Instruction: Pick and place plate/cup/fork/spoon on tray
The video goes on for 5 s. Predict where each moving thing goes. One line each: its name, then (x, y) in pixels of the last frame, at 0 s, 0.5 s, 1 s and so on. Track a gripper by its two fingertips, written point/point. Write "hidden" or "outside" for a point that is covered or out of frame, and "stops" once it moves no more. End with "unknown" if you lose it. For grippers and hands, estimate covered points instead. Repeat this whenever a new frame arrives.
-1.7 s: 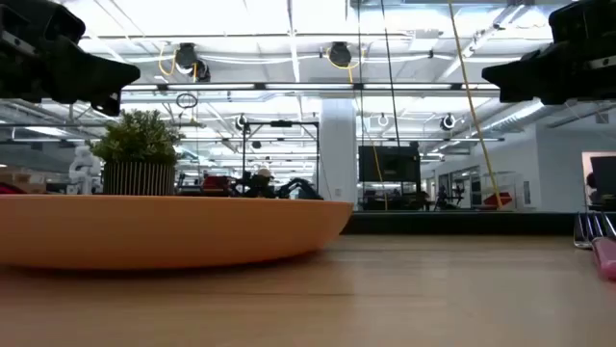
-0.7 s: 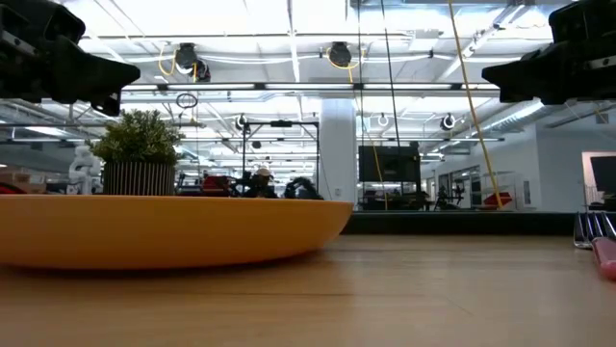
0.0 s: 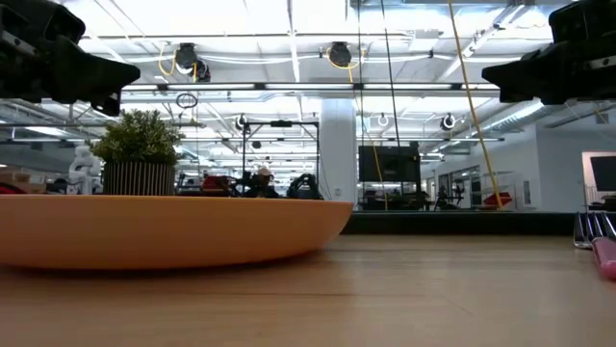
robot's left gripper: (138, 72)/(136, 71) (138, 72)/(136, 71) (138, 72)/(136, 71) (138, 72)/(136, 71) (139, 65)/(136, 63) outside outside outside outside outside outside
robot's right gripper: (484, 89)/(484, 89) (484, 89)/(484, 89) (484, 89)/(484, 89) (484, 89)/(484, 89) (484, 89)/(484, 89) (484, 89)/(484, 89) (484, 89)/(484, 89) (484, 89)/(484, 89) (510, 6)/(510, 6) outside (493, 18)/(492, 21)

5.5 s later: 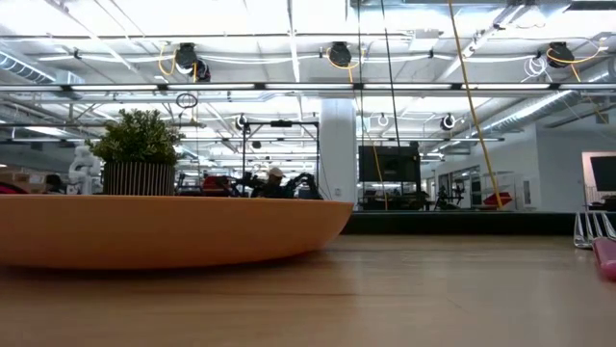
amber textured cup: hidden hidden hidden hidden hidden hidden hidden (540, 37) (469, 74) (471, 106) (473, 139)
robot's right gripper: outside outside outside outside outside outside outside (524, 17)/(524, 17) (474, 68)/(474, 68) (475, 112)/(475, 112) (488, 133)/(488, 133)

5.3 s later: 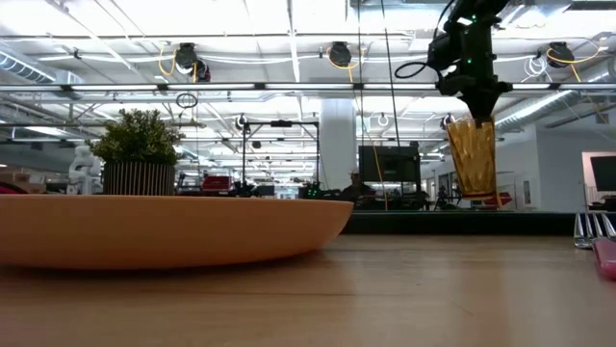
amber textured cup: (474, 158) (474, 161) (478, 175) (478, 177) (480, 178) stops
robot's right gripper: (485, 136)/(485, 136) (485, 142)/(485, 142) (488, 154)/(488, 154) (487, 154)/(488, 154) (487, 154)/(488, 154) (484, 164)/(487, 163) (480, 163)/(485, 162) (473, 150)/(481, 147) (465, 104)/(474, 102) (464, 37)/(468, 49) (450, 1)/(433, 24)

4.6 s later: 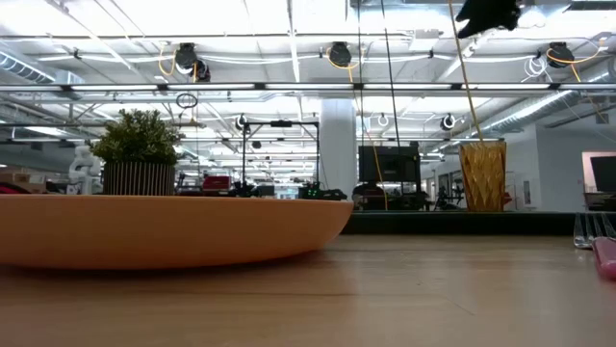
orange plate: (135, 230) (135, 230) (135, 230) (138, 218) (206, 115) (320, 31) (394, 60) (428, 138) (453, 157) (460, 186) (463, 201)
robot's left gripper: outside outside (15, 205)/outside outside outside outside (392, 35)/(392, 35) (421, 141)/(421, 141) (460, 153)/(460, 153) (455, 177)/(455, 178) (461, 196)/(462, 198)
robot's right gripper: (455, 32)/(456, 46) outside/(443, 24) outside/(489, 14) outside/(485, 17) outside/(487, 18) outside outside outside outside stops

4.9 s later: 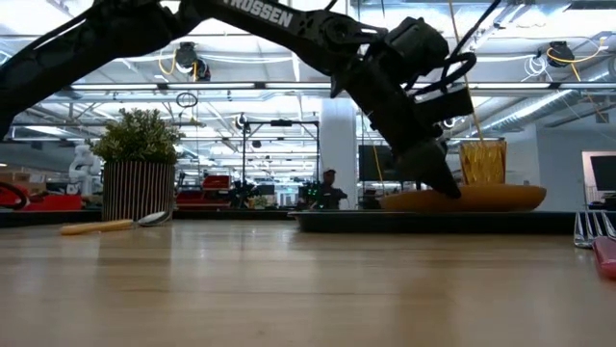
fork with pink handle: (605, 248) (605, 248) (605, 248) (605, 248) (605, 248) (605, 248) (607, 248) (591, 246) (547, 241) stops
robot's left gripper: (460, 193)/(460, 195) (471, 189)/(471, 192) (459, 130)/(468, 132) (511, 56)/(532, 49) (541, 92)/outside (559, 162)/outside (574, 197)/outside (579, 238)/outside (530, 205)/(562, 214) (536, 171)/(595, 168) (542, 241)/(606, 250)
robot's right gripper: outside outside outside outside outside outside outside outside outside stops

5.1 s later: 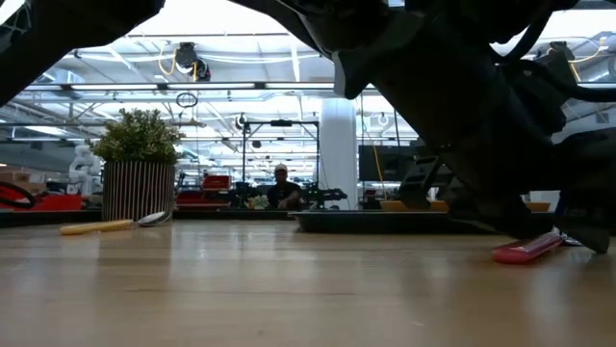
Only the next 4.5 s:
fork with pink handle: (547, 241) (539, 242) (499, 206) (421, 160) (365, 133) (358, 145) (354, 155) (364, 191) (367, 204) (369, 209)
robot's left gripper: (544, 250)/(602, 258) (560, 254)/(572, 257) (521, 207)/(532, 209) (433, 164)/(440, 167) (374, 140)/(380, 142) (366, 149)/(371, 150) (359, 157)/(365, 158) (367, 191)/(373, 191) (366, 204)/(371, 204) (364, 211)/(369, 210)
robot's right gripper: outside/(481, 1) outside outside outside outside/(487, 0) outside outside outside stops

